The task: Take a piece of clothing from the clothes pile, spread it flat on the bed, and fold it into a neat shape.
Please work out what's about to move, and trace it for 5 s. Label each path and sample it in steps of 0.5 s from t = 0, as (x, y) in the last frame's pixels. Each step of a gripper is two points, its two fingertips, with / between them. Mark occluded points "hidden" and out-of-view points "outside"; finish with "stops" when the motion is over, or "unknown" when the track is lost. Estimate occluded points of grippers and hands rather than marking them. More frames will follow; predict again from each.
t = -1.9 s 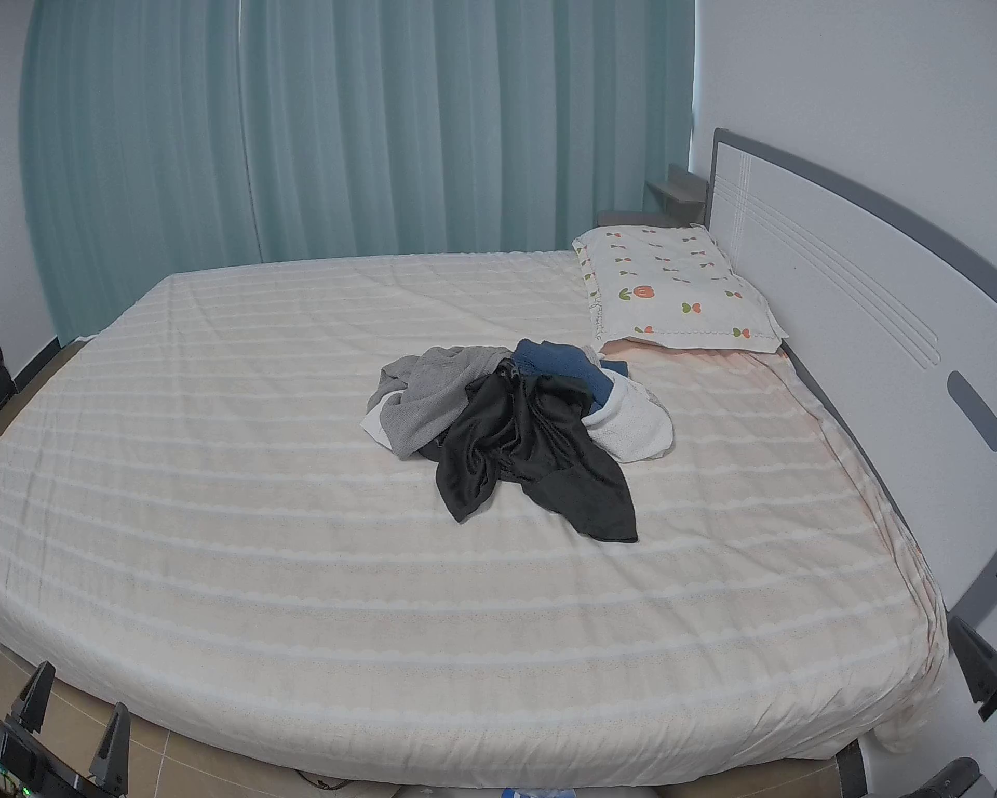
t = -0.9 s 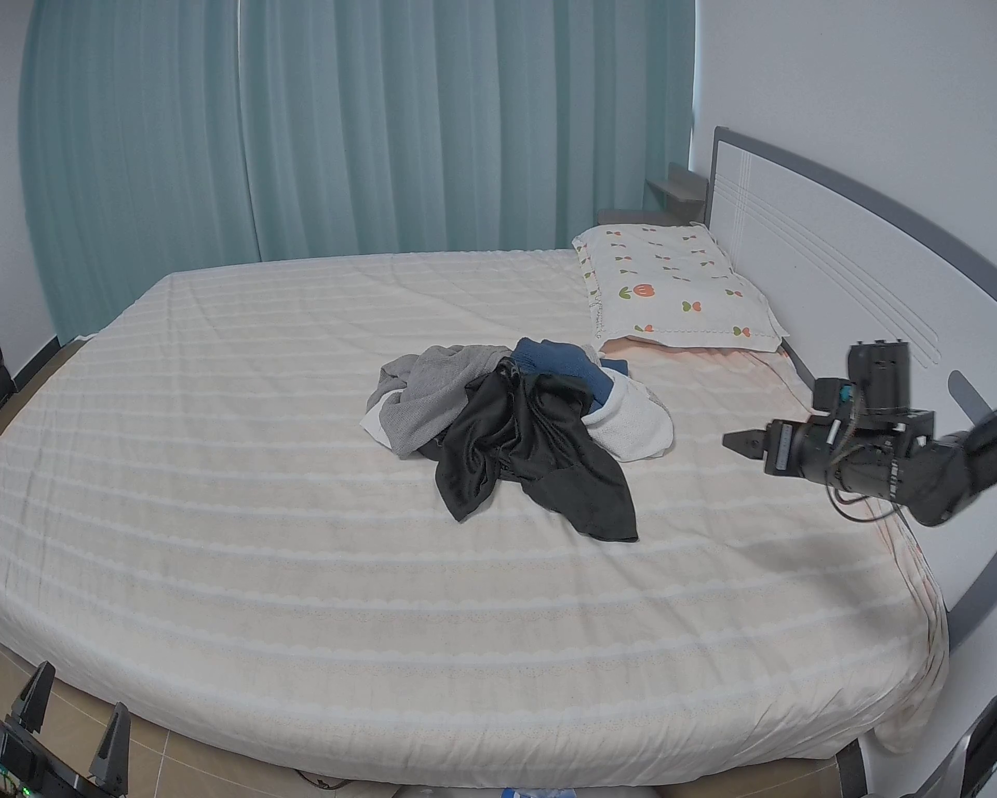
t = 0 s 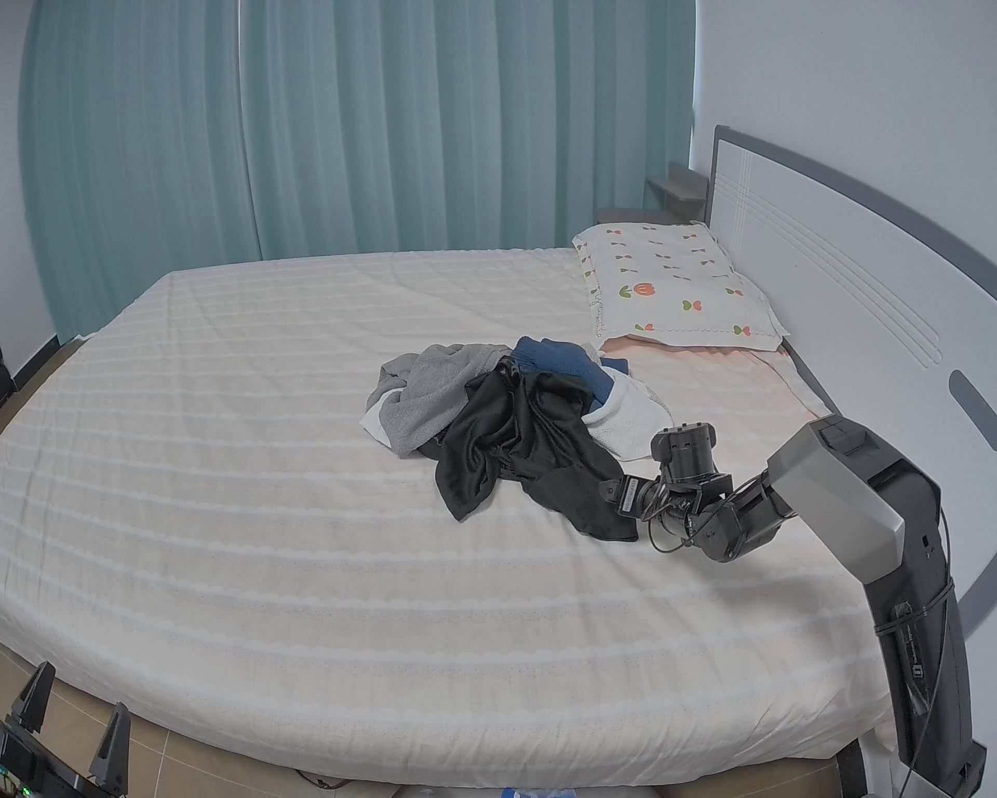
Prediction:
black T-shirt: (533, 449) (533, 449) (533, 452) (537, 455) (573, 471) (602, 475) (610, 472) (611, 469) (611, 468) (611, 471) (614, 482)
robot's left gripper: (53, 666)/(123, 706) (53, 666)/(122, 706) (53, 666)/(123, 706) (53, 666)/(123, 706) (51, 664)/(123, 706) outside/(47, 571) (171, 493)/(243, 531) (330, 526)/(403, 552) (432, 542)/(498, 564) (461, 539)/(483, 542) (453, 493)/(458, 493)
robot's right gripper: (607, 479)/(664, 493) (604, 502)/(624, 506) (618, 505)/(622, 505) (624, 489)/(627, 491) (666, 411)/(669, 414) (697, 363)/(699, 367) (705, 341)/(707, 346) (708, 337)/(709, 341) (709, 327)/(711, 331) (710, 328)/(712, 332) (704, 338)/(707, 342)

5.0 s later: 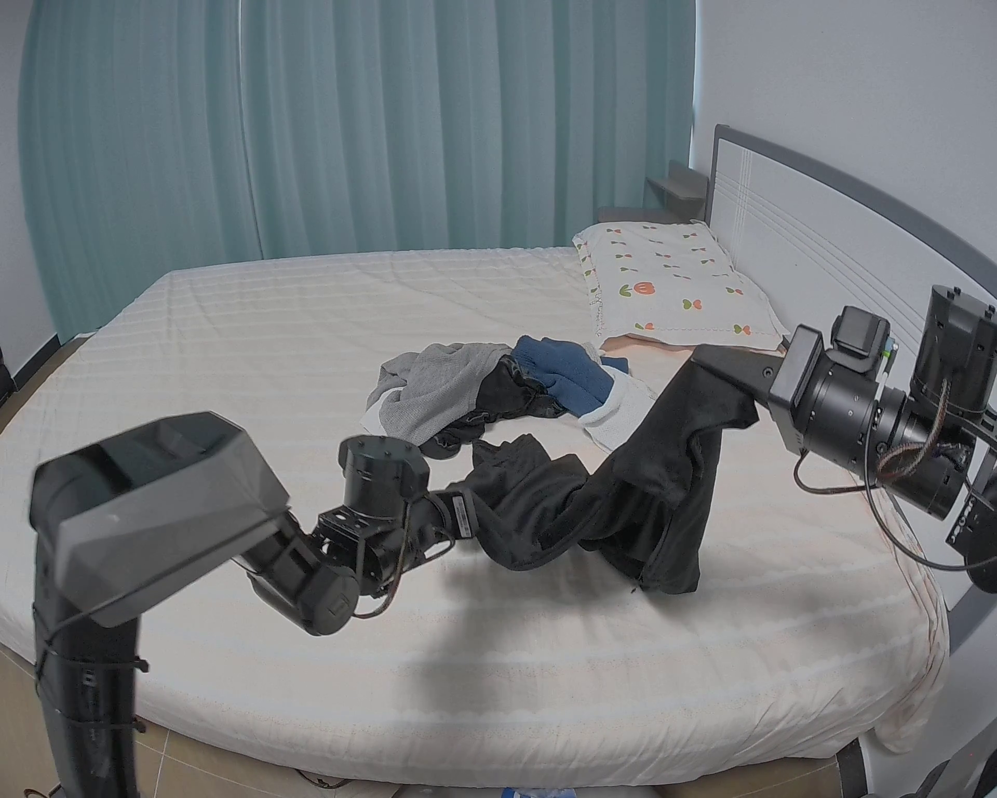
black T-shirt: (614, 482) (604, 461) (565, 526) (554, 536) (564, 533) (580, 524) (595, 511) (599, 494) (598, 497) (596, 504) (603, 521)
robot's left gripper: (453, 493)/(458, 493) (390, 393)/(394, 391) (397, 487)/(401, 483) (407, 509)/(410, 506) (403, 504)/(406, 501) (392, 488)/(395, 485) (388, 484)/(392, 481) (377, 475)/(380, 472) (362, 464)/(365, 460) (363, 470)/(366, 467) (371, 480)/(375, 477)
robot's right gripper: (704, 338)/(707, 342) (725, 279)/(727, 283) (680, 408)/(682, 411) (669, 450)/(671, 453) (673, 448)/(676, 451) (685, 401)/(688, 404) (693, 374)/(695, 377) (675, 339)/(678, 341) (662, 318)/(664, 321) (670, 341)/(672, 344) (696, 373)/(698, 376)

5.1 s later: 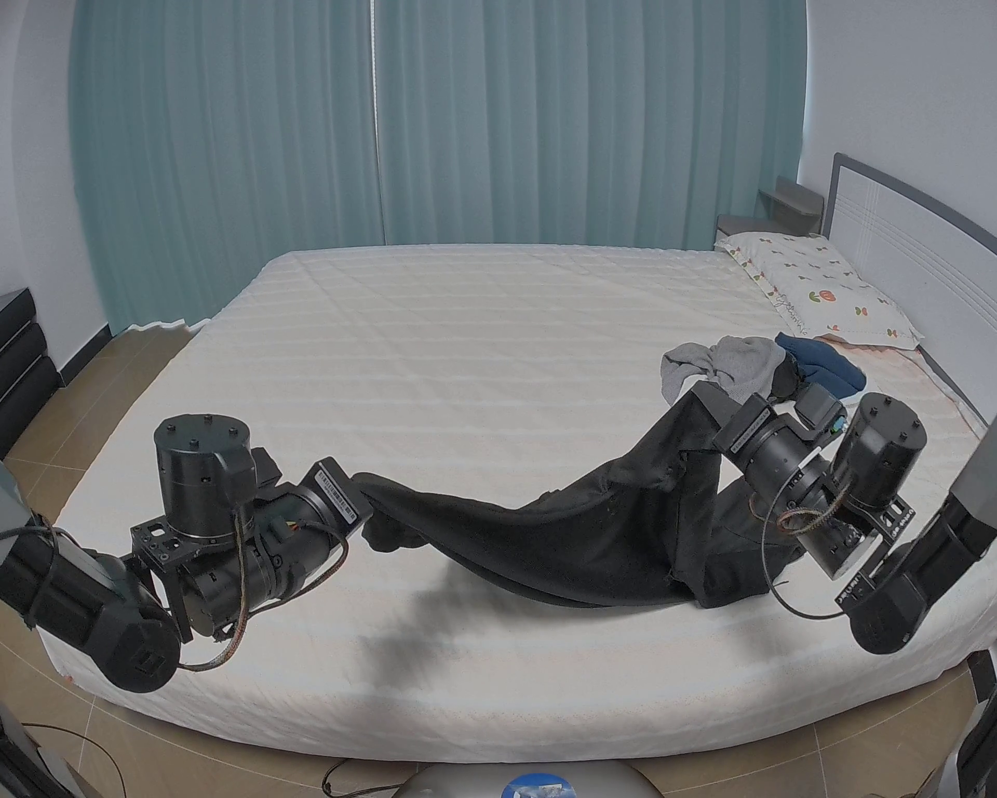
black T-shirt: (604, 525) (600, 505) (586, 396) (568, 423) (550, 506) (539, 554) (534, 574) (534, 574) (534, 574) (534, 572) (533, 565)
robot's left gripper: (376, 491)/(379, 488) (360, 496)/(364, 493) (304, 323)/(308, 317) (332, 288)/(336, 283) (382, 340)/(385, 336) (399, 412)/(405, 405) (370, 470)/(409, 420) (347, 507)/(389, 463) (340, 513)/(382, 465) (315, 569)/(359, 516) (307, 624)/(356, 572)
robot's right gripper: (704, 379)/(707, 382) (783, 348)/(785, 352) (890, 84)/(892, 91) (773, 132)/(776, 136) (695, 229)/(697, 233) (652, 325)/(658, 331) (656, 379)/(700, 413) (676, 407)/(722, 437) (681, 428)/(728, 458) (701, 495)/(746, 529) (718, 549)/(755, 589)

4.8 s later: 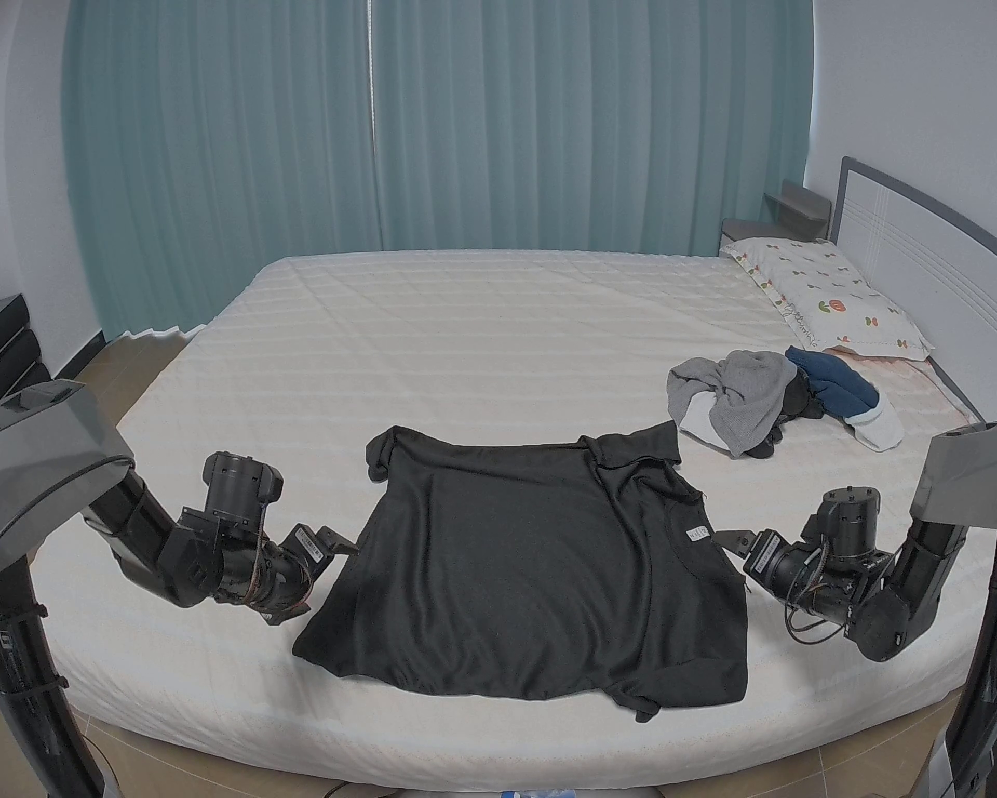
black T-shirt: (534, 569) (532, 558) (530, 547) (528, 541) (527, 541) (524, 540) (523, 532) (519, 523) stops
robot's left gripper: (309, 606)/(355, 552) (301, 618)/(350, 568) (304, 620)/(352, 574) (319, 607)/(330, 597) (301, 594)/(304, 591) (293, 585)/(296, 582) (288, 580)/(291, 577) stops
robot's right gripper: (718, 530)/(760, 566) (716, 562)/(753, 602) (714, 566)/(752, 604) (715, 568)/(753, 607) (713, 578)/(754, 613) (710, 576)/(736, 596) (723, 529)/(725, 531) (706, 474)/(708, 476) (679, 463)/(710, 491) (695, 484)/(734, 517) (673, 542)/(715, 570)

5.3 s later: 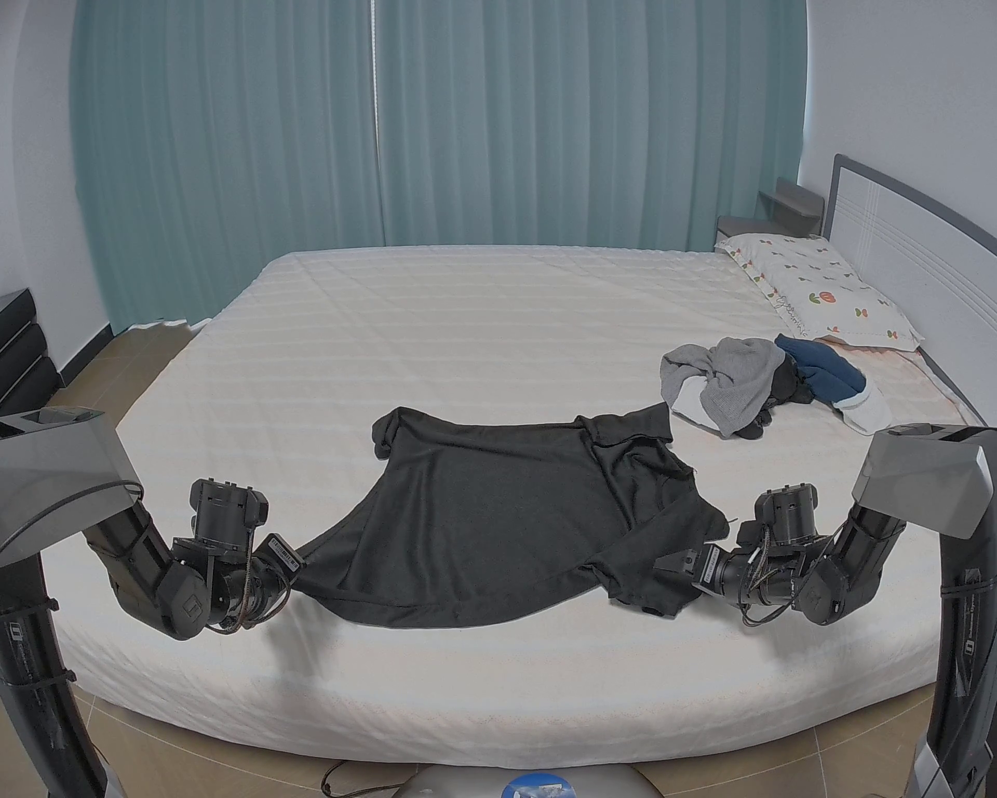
black T-shirt: (516, 521) (520, 524) (532, 543) (533, 555) (532, 564) (531, 574) (532, 581) (533, 605) stops
robot's left gripper: (287, 578)/(290, 575) (287, 586)/(290, 583) (278, 631)/(281, 629) (281, 684)/(285, 683) (280, 689)/(287, 688) (263, 676)/(330, 649) (275, 626)/(329, 579) (286, 567)/(334, 516) (322, 489)/(365, 439) (337, 506)/(377, 461) (346, 464)/(349, 460)
robot's right gripper: (660, 557)/(703, 580) (714, 582)/(716, 583) (772, 619)/(775, 620) (798, 657)/(801, 657) (794, 670)/(802, 671) (770, 641)/(818, 650) (741, 554)/(780, 592) (717, 521)/(744, 572) (710, 537)/(731, 587) (701, 562)/(723, 610) (699, 566)/(722, 613)

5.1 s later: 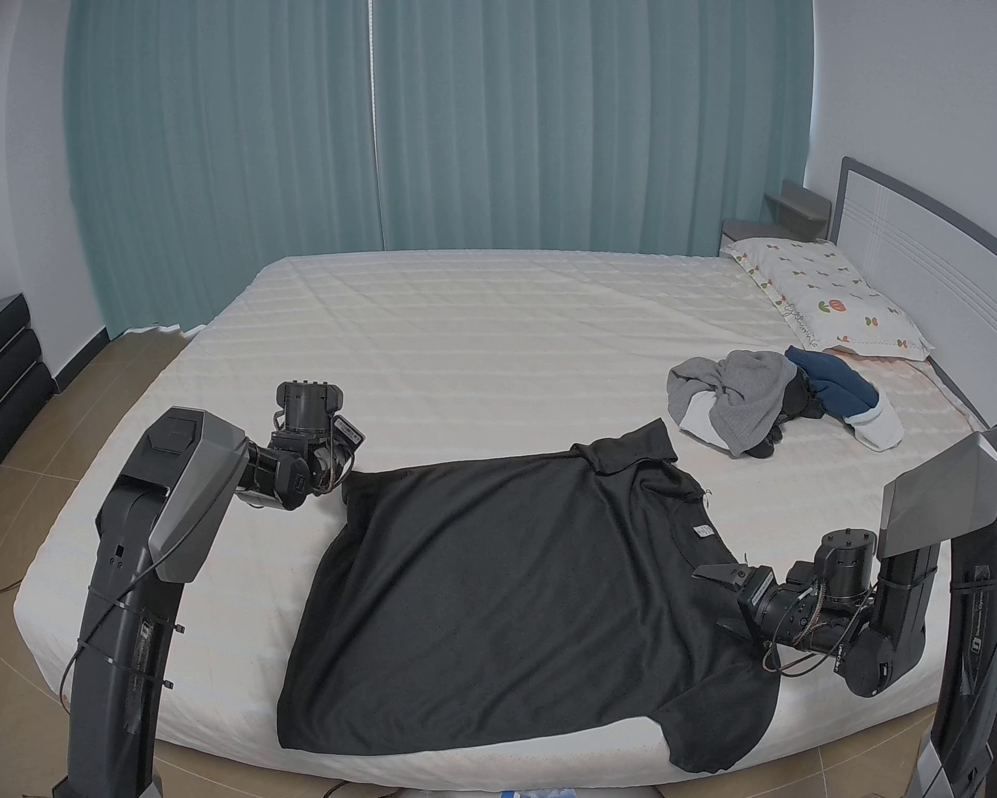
robot's left gripper: (341, 449)/(343, 447) (334, 467)/(338, 463) (327, 500)/(364, 454) (352, 476)/(354, 473) (338, 446)/(340, 443) (326, 465)/(349, 433) (313, 478)/(339, 426) (310, 491)/(336, 438) stops
robot's right gripper: (699, 566)/(721, 613) (699, 567)/(721, 614) (699, 567)/(721, 614) (698, 568)/(721, 615) (698, 568)/(721, 615) (699, 566)/(721, 613) (689, 527)/(714, 574) (680, 453)/(719, 490) (671, 449)/(713, 478) (688, 469)/(691, 470) (706, 434)/(709, 435)

